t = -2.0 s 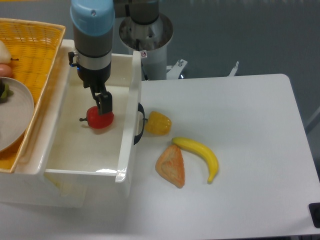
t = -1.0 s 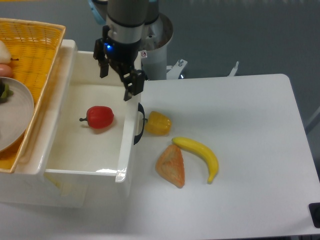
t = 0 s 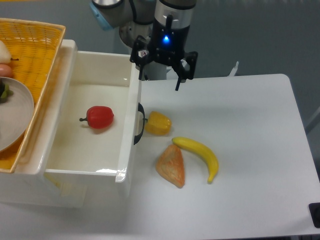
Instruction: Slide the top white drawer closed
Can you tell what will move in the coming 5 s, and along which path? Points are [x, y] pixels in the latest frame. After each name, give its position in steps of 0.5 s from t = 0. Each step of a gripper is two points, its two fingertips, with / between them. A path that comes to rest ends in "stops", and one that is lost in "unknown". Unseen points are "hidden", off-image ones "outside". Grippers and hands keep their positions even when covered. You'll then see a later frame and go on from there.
red bell pepper: [99, 118] [99, 118] [99, 118] [99, 118] [99, 118] [99, 118] [99, 118] [99, 118] [98, 117] [95, 117] [92, 117]
gripper: [176, 88]/[143, 78] [197, 93]/[164, 88] [205, 109]/[174, 105] [201, 129]/[172, 125] [197, 138]/[169, 134] [188, 144]/[161, 139] [181, 147]/[155, 141] [180, 147]/[153, 141] [176, 147]/[149, 140] [173, 147]/[147, 140] [169, 145]/[142, 138]

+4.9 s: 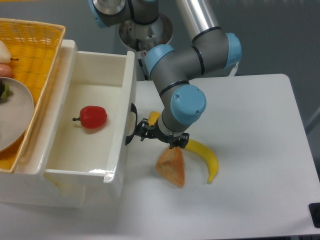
white drawer with black handle: [91, 119] [88, 119] [86, 119] [83, 119] [80, 119] [78, 119] [76, 119] [74, 119] [73, 119] stops
red bell pepper: [93, 117] [87, 117] [82, 116] [77, 116] [70, 115] [66, 115] [62, 114] [58, 114] [55, 113] hidden hidden
gripper: [169, 145]/[143, 138] [165, 143]/[138, 135] [160, 141]/[133, 133] [154, 141]/[127, 132] [146, 139]/[119, 130] [139, 139]/[112, 129] [133, 139]/[107, 127] [130, 139]/[103, 127] [125, 139]/[99, 127] [121, 139]/[95, 126] [121, 138]/[94, 125]

